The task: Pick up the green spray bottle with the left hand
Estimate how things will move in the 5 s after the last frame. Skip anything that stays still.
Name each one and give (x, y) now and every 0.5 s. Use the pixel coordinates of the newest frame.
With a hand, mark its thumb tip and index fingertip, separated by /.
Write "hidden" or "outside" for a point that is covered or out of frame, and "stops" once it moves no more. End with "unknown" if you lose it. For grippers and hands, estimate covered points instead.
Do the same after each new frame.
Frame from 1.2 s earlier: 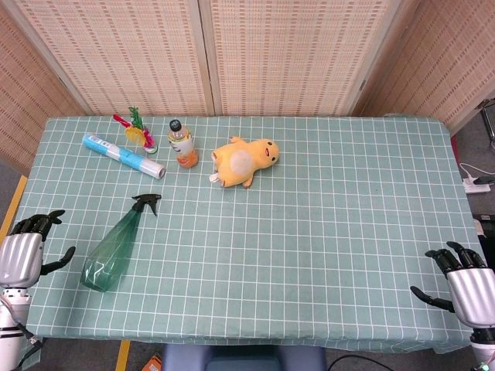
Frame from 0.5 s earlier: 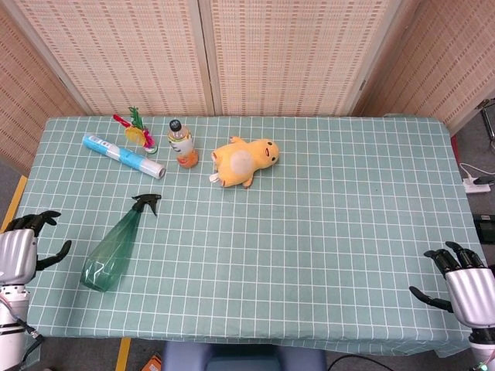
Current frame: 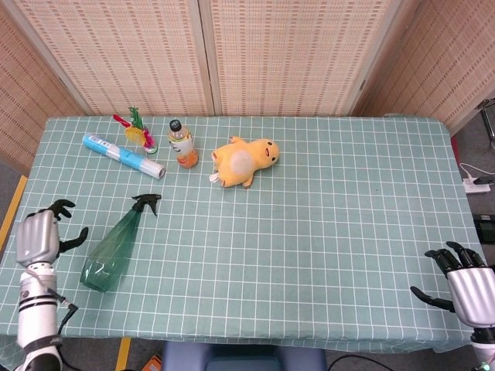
left robot hand: (86, 229)/(74, 205) (113, 233)/(95, 192) (138, 208)/(120, 178) (150, 211)/(135, 182) (145, 205)/(127, 175) (134, 212)/(110, 188) (132, 218)/(110, 195) (134, 223)/(116, 198) (134, 226)/(116, 202) (133, 227)/(115, 204) (131, 219)/(114, 198)

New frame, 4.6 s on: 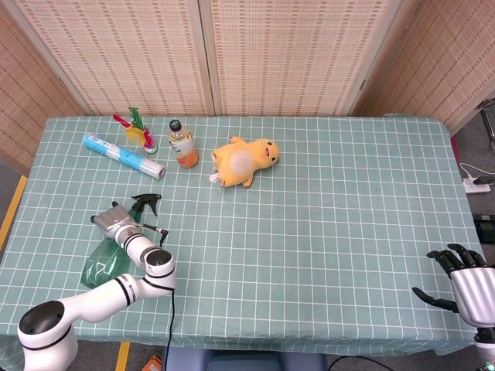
green spray bottle: (116, 246) (117, 235) (106, 217) (93, 201) (91, 200) (102, 200) (109, 200) (113, 203) (112, 205) (115, 204) (117, 203)
left robot hand: (133, 227)/(114, 204) (131, 217)/(114, 197) (115, 205)/(90, 183) (96, 193)/(67, 169) (90, 195)/(66, 169) (103, 197)/(77, 170) (112, 198)/(85, 170) (116, 202)/(89, 173) (114, 204)/(82, 173) (114, 209)/(79, 175) (111, 212)/(75, 177)

